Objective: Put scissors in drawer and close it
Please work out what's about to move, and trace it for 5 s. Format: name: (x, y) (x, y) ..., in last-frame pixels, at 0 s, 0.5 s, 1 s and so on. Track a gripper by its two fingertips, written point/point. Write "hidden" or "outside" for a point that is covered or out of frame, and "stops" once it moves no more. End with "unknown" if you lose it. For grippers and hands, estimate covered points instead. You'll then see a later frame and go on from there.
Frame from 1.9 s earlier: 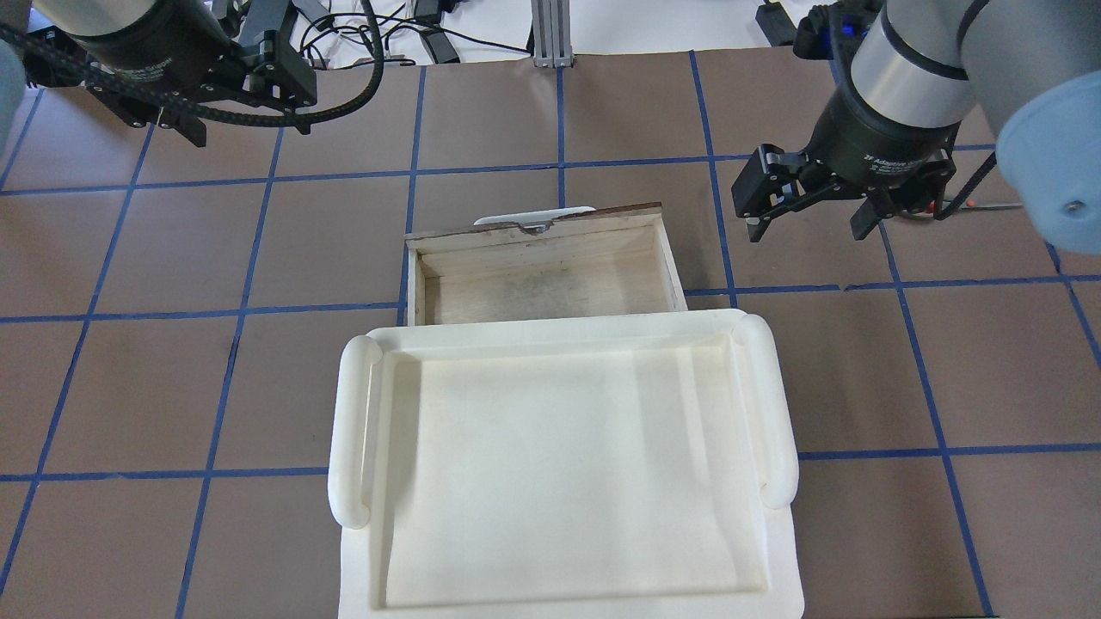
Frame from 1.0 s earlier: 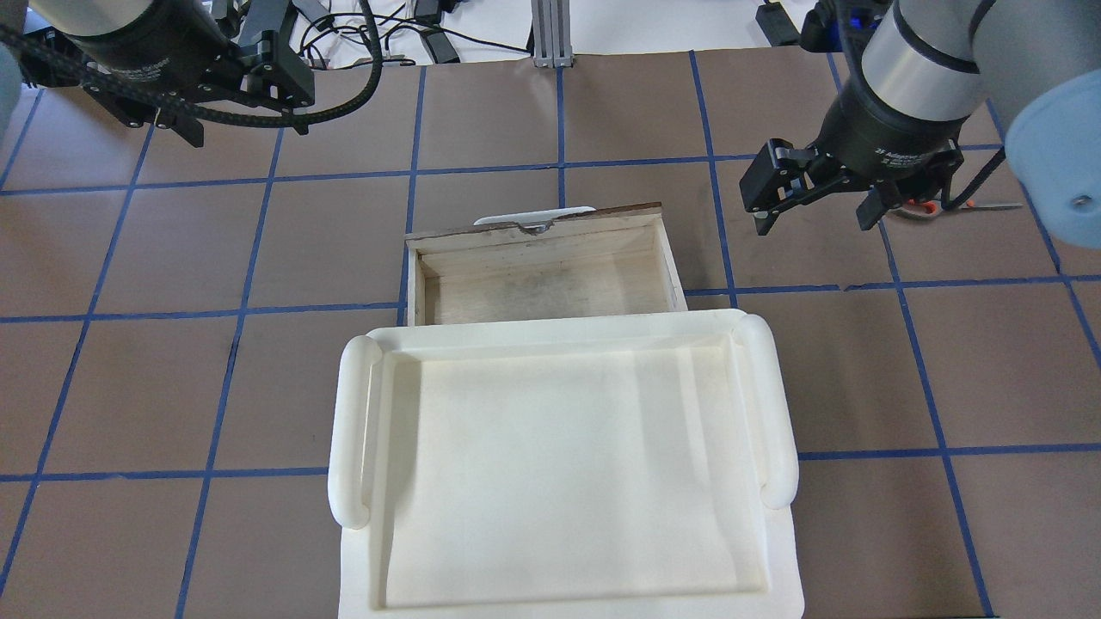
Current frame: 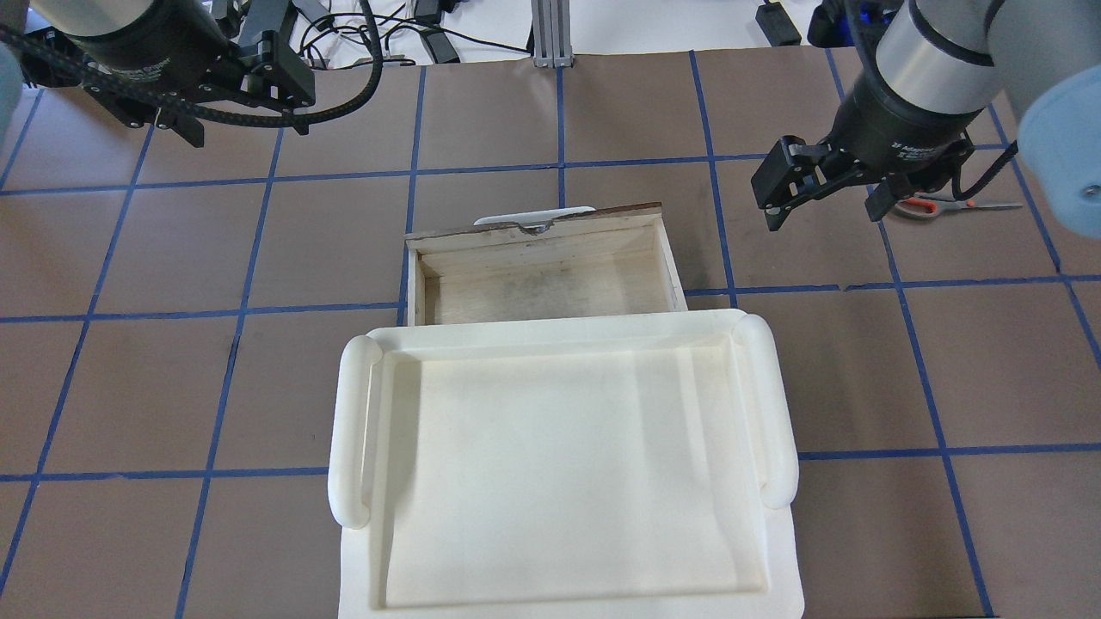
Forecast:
robot's right gripper: (774, 222)/(867, 214) (787, 217)/(880, 207) (894, 202)/(963, 166) (955, 201)/(993, 148) (1005, 208)/(1020, 152) (1012, 209)/(1017, 155) (992, 219)/(990, 167) (984, 212)/(978, 161) (978, 211)/(970, 162) (969, 224)/(959, 176) (963, 228)/(954, 185)

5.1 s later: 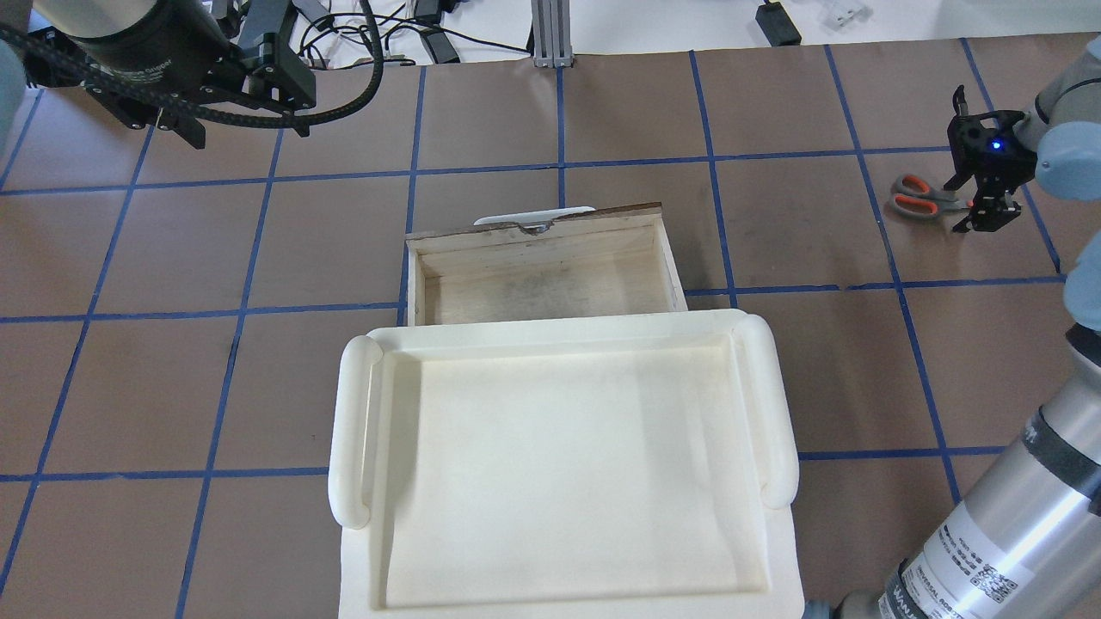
orange and grey scissors: (944, 201) (946, 204) (955, 191) (950, 161) (877, 145) (758, 167) (619, 221) (576, 260) (562, 277) (552, 291) (549, 296)
robot's right gripper: (962, 227)/(954, 187) (959, 218)/(954, 200) (970, 203)/(966, 187) (967, 171)/(962, 154) (897, 153)/(892, 135) (780, 176)/(775, 156) (639, 232)/(634, 211) (595, 273)/(590, 253) (575, 293)/(571, 274) (560, 306)/(553, 265) (580, 273)/(600, 205)

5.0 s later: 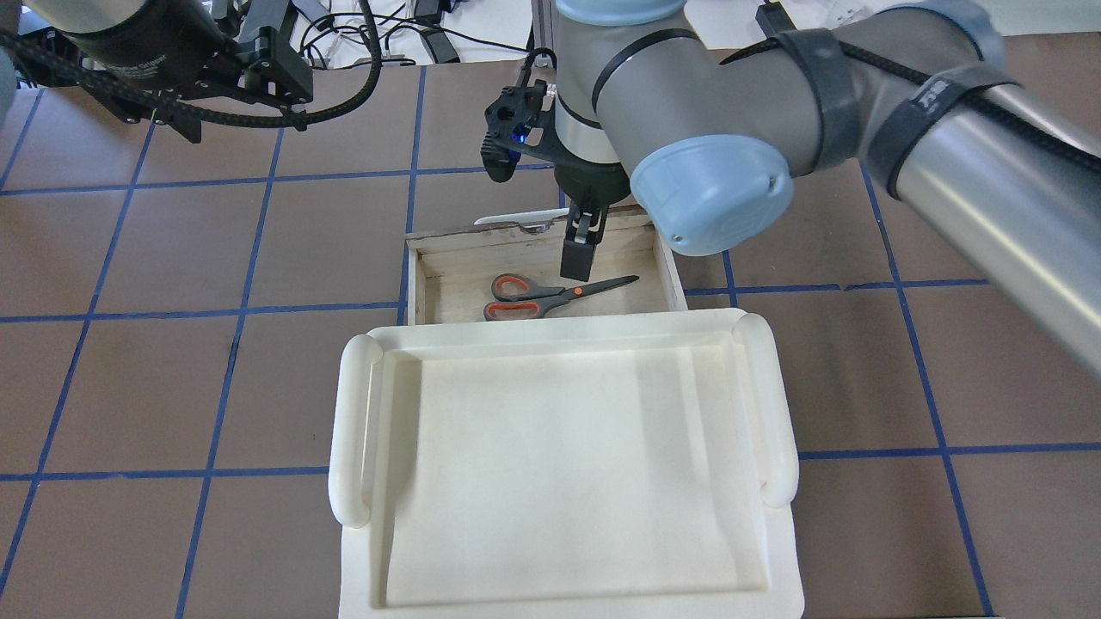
robot's left gripper: (200, 134)/(297, 122) (235, 147)/(327, 137) (308, 189)/(385, 181) (398, 154)/(469, 145) (481, 139)/(549, 127) (498, 166)/(560, 156) (498, 207)/(557, 199) (501, 236)/(558, 229) (504, 260)/(561, 253) stops
robot's right gripper: (576, 275)/(592, 208) (650, 211)/(711, 163) (778, 165)/(857, 138) (835, 167)/(925, 152) (826, 162)/(921, 159) (802, 175)/(900, 168) (800, 177)/(898, 168) (804, 179)/(902, 172) (806, 183)/(903, 176) (817, 192)/(916, 183) (813, 191)/(913, 183)

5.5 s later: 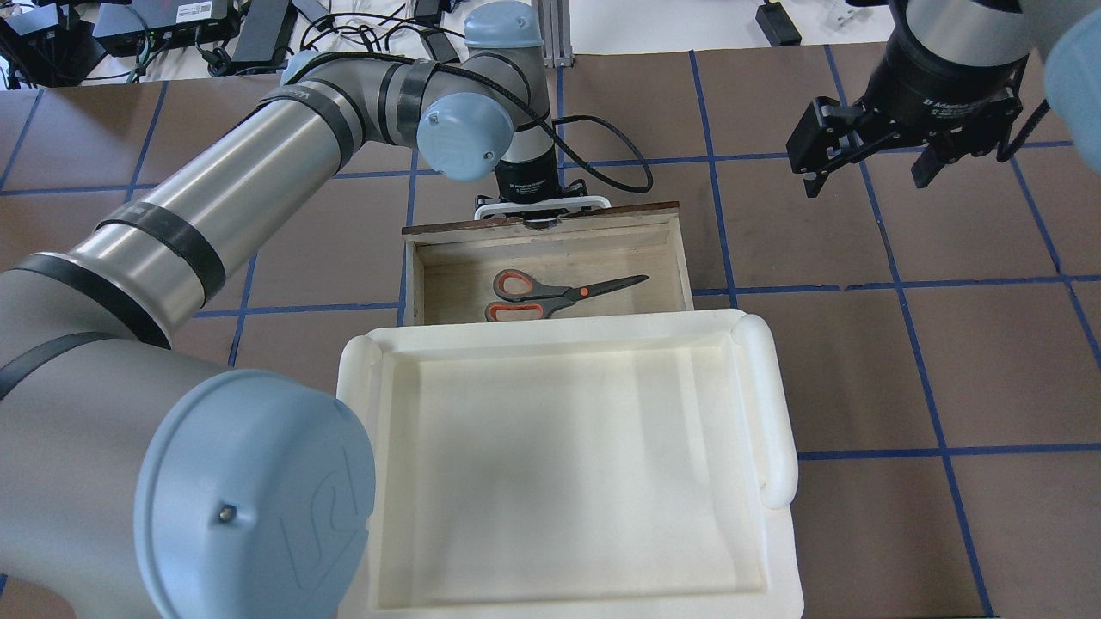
orange and grey scissors: (556, 294) (559, 321) (559, 337) hidden hidden hidden hidden hidden hidden hidden hidden
wooden drawer with white handle: (547, 272) (549, 300) (550, 316) hidden hidden hidden hidden hidden hidden hidden hidden
robot's left gripper: (510, 259)/(571, 249) (509, 264)/(571, 257) (505, 276)/(568, 268) (504, 298)/(570, 292) (498, 338)/(568, 335) (494, 351)/(566, 349) (473, 285)/(545, 282) (415, 211)/(496, 203) (364, 193)/(457, 181) (319, 193)/(415, 178) (279, 200)/(366, 182)

